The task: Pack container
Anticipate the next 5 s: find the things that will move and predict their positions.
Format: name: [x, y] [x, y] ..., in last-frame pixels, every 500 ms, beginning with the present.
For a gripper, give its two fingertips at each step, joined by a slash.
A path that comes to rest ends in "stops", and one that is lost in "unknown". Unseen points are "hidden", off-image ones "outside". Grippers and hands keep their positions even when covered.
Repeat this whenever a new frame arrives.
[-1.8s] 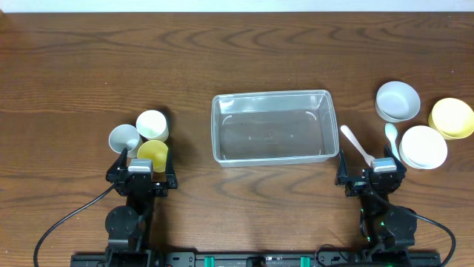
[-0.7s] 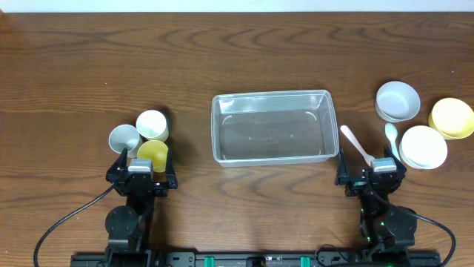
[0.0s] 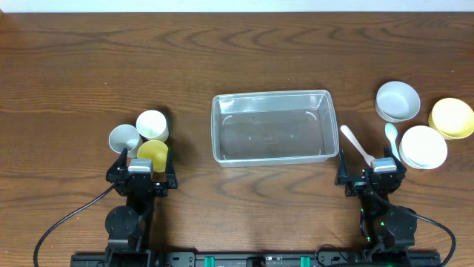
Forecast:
yellow cup: [154, 156] [154, 156] [154, 156] [154, 156] [154, 156] [154, 156] [154, 156] [158, 148] [163, 140] [167, 132] [220, 119]
robot's left gripper: [128, 149]/[168, 151] [128, 149]/[168, 151] [128, 150]/[168, 151] [130, 153]/[168, 151] [120, 154]/[161, 148] [129, 152]/[168, 146] [144, 155]/[176, 150] [157, 160]/[170, 158] [169, 165]/[169, 165] [192, 121]/[193, 121] [237, 110]/[238, 111]
robot's right gripper: [342, 150]/[383, 147] [342, 150]/[383, 147] [342, 150]/[383, 148] [340, 149]/[379, 148] [345, 131]/[387, 132] [331, 134]/[369, 135] [330, 136]/[367, 138] [331, 137]/[367, 139] [332, 138]/[368, 140] [337, 134]/[375, 137] [338, 134]/[376, 137]

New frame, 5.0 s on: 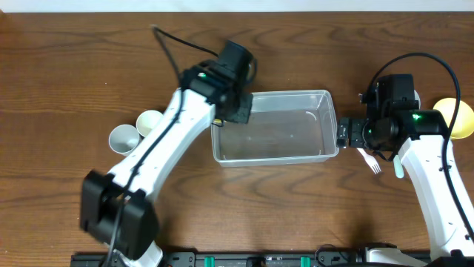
clear plastic container: [275, 128] [265, 128] [256, 125] stops
yellow cup: [220, 119] [220, 119] [213, 116] [213, 116] [212, 115] [211, 115] [211, 115] [211, 115] hidden hidden hidden
robot's left gripper: [237, 110]/[238, 111] [230, 123]/[231, 123] [220, 117]/[224, 119] [213, 116]/[229, 123] [171, 86]/[196, 91] [149, 114]/[172, 112] [164, 131]/[175, 130] [166, 126]/[167, 126] [203, 119]/[204, 119] [223, 145]/[223, 145] [224, 149]/[225, 150]

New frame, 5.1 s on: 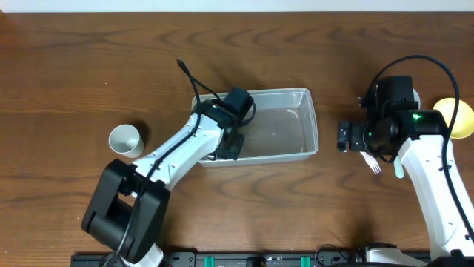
grey cup: [126, 141] [126, 141] [126, 141] [126, 142] [127, 148] hidden hidden [237, 118] stops
robot's left gripper: [222, 150]/[224, 150] [209, 132]/[228, 139] [128, 117]/[154, 112] [131, 146]/[151, 138] [142, 144]/[143, 144] [193, 85]/[194, 85] [244, 111]/[244, 111] [247, 125]/[247, 125] [230, 117]/[246, 130] [193, 81]/[220, 93] [112, 94]/[143, 87]
robot's right gripper: [338, 139]/[376, 142] [338, 139]/[376, 142] [338, 139]/[377, 142] [339, 139]/[377, 143] [339, 139]/[377, 143] [338, 139]/[377, 143] [338, 139]/[377, 143] [338, 139]/[377, 143] [339, 139]/[377, 143] [335, 138]/[373, 142] [377, 67]/[422, 73]

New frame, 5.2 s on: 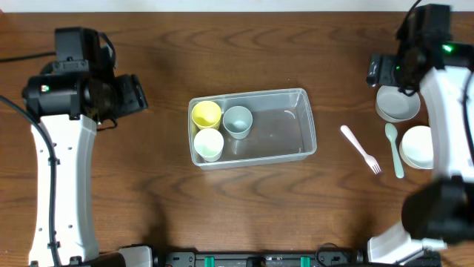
grey bowl: [398, 102] [398, 102] [396, 104] [391, 99] [370, 89] [328, 105] [286, 122] [276, 126] stops
robot's left gripper: [113, 106]/[142, 97] [123, 122]/[150, 113] stops
robot's right gripper: [372, 76]/[413, 81] [360, 102]/[390, 105] [370, 106]/[377, 106] [373, 104]/[373, 104] [332, 66]/[332, 66] [267, 113]/[267, 113] [264, 125]/[270, 121] [284, 104]/[296, 98] [414, 93]/[444, 107] [400, 133]/[424, 149] [396, 142]/[403, 147]

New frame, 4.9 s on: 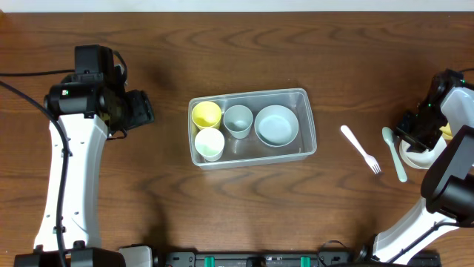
white bowl: [423, 148] [419, 146] [408, 105] [310, 94] [277, 123] stops
yellow bowl: [452, 119] [452, 119] [452, 119] [452, 119] [452, 119] [452, 119] [452, 119] [452, 119] [446, 121] [437, 121] [411, 116]
robot's right gripper: [394, 141]/[406, 148] [400, 145]/[400, 145] [385, 87]/[385, 87] [279, 106]/[279, 106] [271, 119]/[274, 117] [277, 113]/[297, 102] [374, 88]/[406, 95] [423, 101]/[451, 117] [412, 118]/[434, 132] [416, 123]/[420, 125] [406, 80]/[406, 80]

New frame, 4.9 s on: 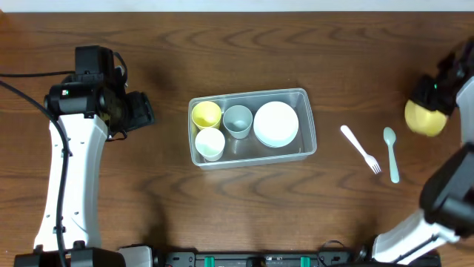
yellow bowl: [427, 116] [348, 113] [285, 111] [279, 120] [276, 124] stops
robot's right gripper: [415, 96]/[416, 96] [314, 85]/[314, 85] [271, 115]/[271, 115] [262, 124]/[280, 110] [276, 114]/[276, 114] [292, 122]/[292, 122] [290, 127]/[290, 127] [352, 80]/[388, 83] [375, 140]/[416, 144] [357, 159]/[392, 160] [352, 155]/[385, 154]

